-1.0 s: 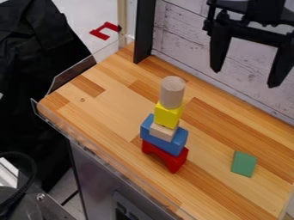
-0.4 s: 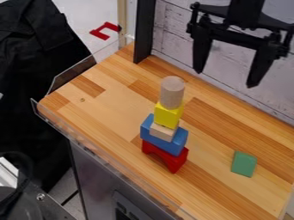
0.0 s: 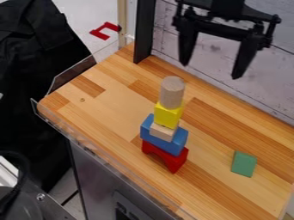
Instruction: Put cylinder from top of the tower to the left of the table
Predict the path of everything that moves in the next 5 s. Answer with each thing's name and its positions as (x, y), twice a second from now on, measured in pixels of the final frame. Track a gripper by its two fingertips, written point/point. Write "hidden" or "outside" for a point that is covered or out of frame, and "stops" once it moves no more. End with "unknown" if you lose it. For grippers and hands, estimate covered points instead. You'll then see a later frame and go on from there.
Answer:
wooden cylinder: (172, 92) (172, 92) (172, 92) (172, 92) (172, 92) (172, 92) (166, 81) (149, 53) (134, 57) (124, 70) (130, 86)
black robot gripper: (184, 65)/(236, 79) (170, 67)/(220, 79) (155, 70)/(204, 80) (153, 77)/(201, 86) (152, 85)/(198, 92) (156, 91)/(189, 97) (150, 81)/(180, 85) (134, 53)/(164, 56) (121, 57)/(147, 59) (112, 70)/(134, 72) (118, 86)/(139, 89)

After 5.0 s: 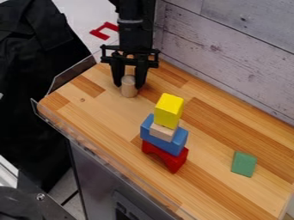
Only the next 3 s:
black robot gripper: (118, 86)/(139, 89) (121, 82)/(147, 85) (126, 61)/(159, 68) (139, 51)/(177, 61) (153, 42)/(194, 54) (152, 44)/(194, 56) (152, 45)/(193, 57)

